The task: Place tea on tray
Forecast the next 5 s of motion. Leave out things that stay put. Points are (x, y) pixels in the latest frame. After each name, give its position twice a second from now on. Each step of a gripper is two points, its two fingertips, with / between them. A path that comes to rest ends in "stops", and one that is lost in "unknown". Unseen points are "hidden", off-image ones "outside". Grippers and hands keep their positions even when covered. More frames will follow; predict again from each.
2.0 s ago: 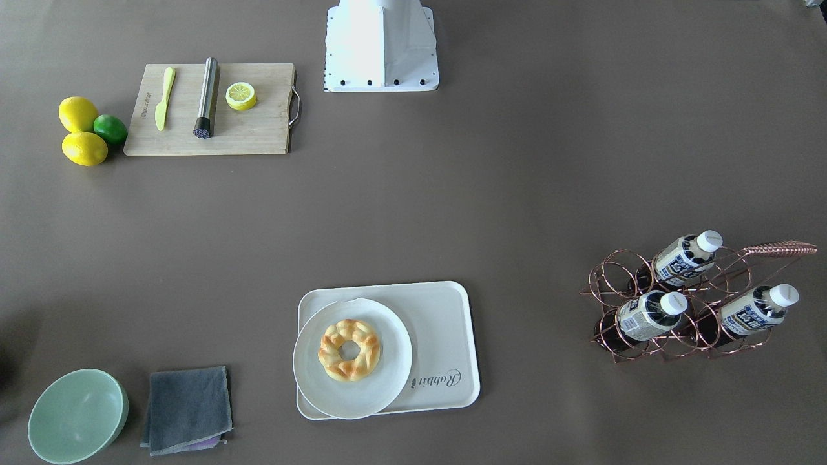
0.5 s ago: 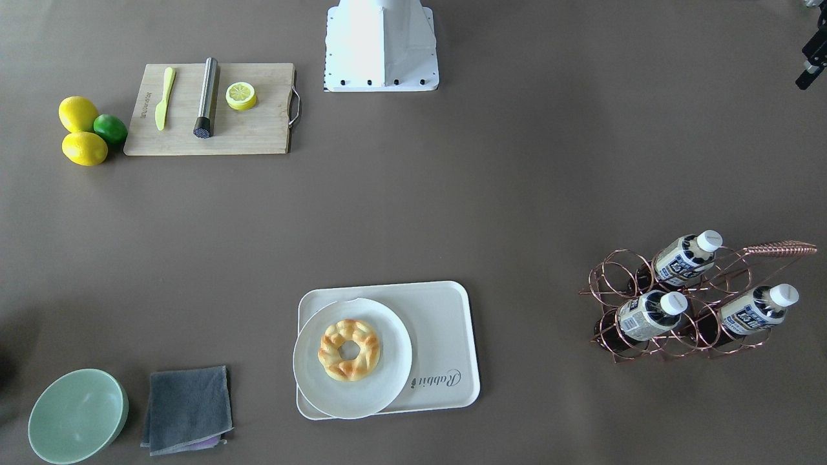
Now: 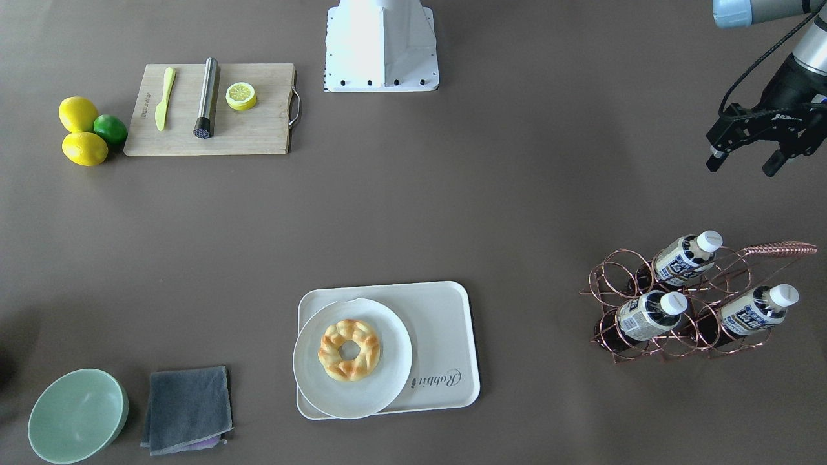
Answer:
tea bottle with white cap: (678, 262) (678, 262) (678, 262) (678, 262) (679, 262) (683, 261) (687, 260) (631, 226) (564, 186) (497, 146) (440, 145)
robot's left gripper: (766, 172)/(713, 167) (732, 213)/(680, 208) (719, 233)/(668, 227) (724, 236)/(677, 230) (727, 240)/(686, 235) (724, 242)/(701, 240) (736, 225)/(716, 223) (781, 154)/(758, 154) (663, 105)/(642, 105) (488, 105)/(468, 106) (410, 119)/(392, 119)

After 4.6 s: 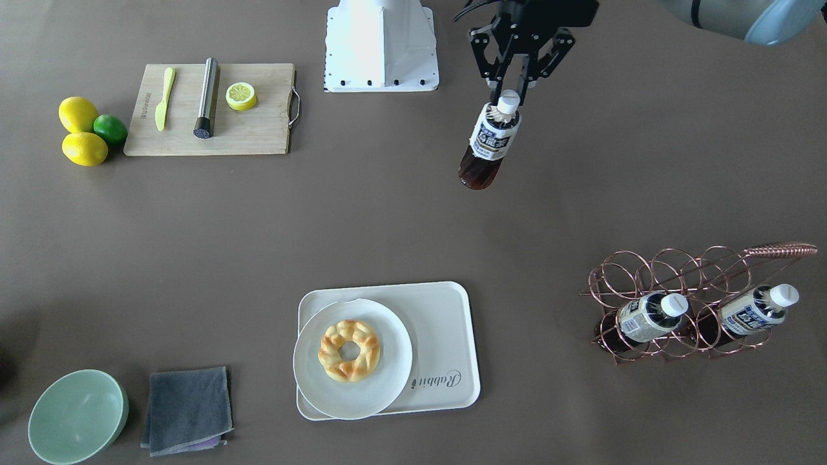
tea bottle with white cap: (490, 142) (434, 145) (385, 147) (384, 144) (383, 143) (382, 142) (382, 142) (382, 142) (382, 142) (383, 143) (386, 151)
robot's left gripper: (477, 106)/(457, 106) (408, 119)/(390, 119) (399, 114)/(381, 115) (404, 111)/(376, 112) (432, 100)/(381, 99) (517, 124)/(463, 123) (608, 152)/(553, 147) (664, 175)/(612, 164) (669, 176)/(617, 165) (672, 176)/(621, 164) (675, 177)/(625, 165)
robot's right gripper: outside outside outside outside outside (118, 121)/(59, 137) (279, 99)/(223, 107) (356, 93)/(303, 96) (388, 99)/(338, 101) (403, 104)/(359, 105) (403, 111)/(367, 112)

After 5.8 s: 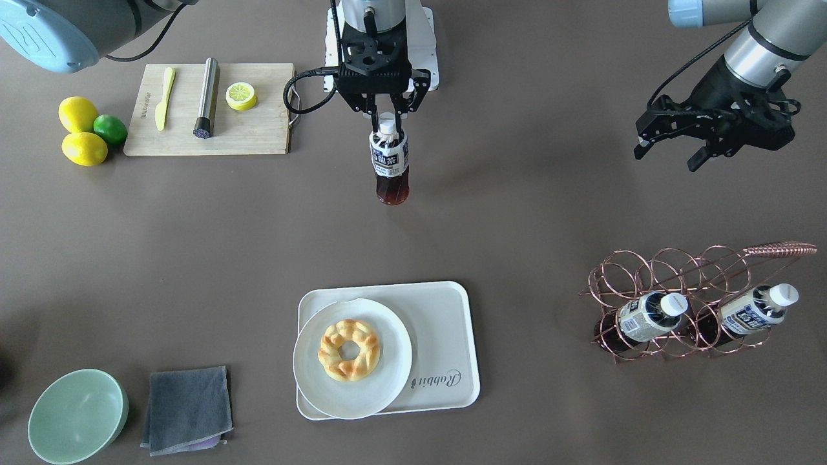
tea bottle with white cap: (390, 161) (413, 229) (436, 297) (440, 314) (440, 324) stops
robot's left gripper: (687, 166)/(638, 155) (737, 120)/(689, 112) (764, 105)/(717, 99) (765, 106)/(718, 99) (765, 107)/(718, 100) (780, 98)/(733, 92) outside/(787, 65) outside/(802, 51) outside/(804, 63) outside outside
robot's right gripper: (399, 129)/(379, 129) (439, 213)/(417, 211) (456, 280)/(434, 277) (456, 308)/(434, 306) (470, 308)/(430, 303) (423, 272)/(360, 267) (179, 226)/(107, 230) outside outside outside outside

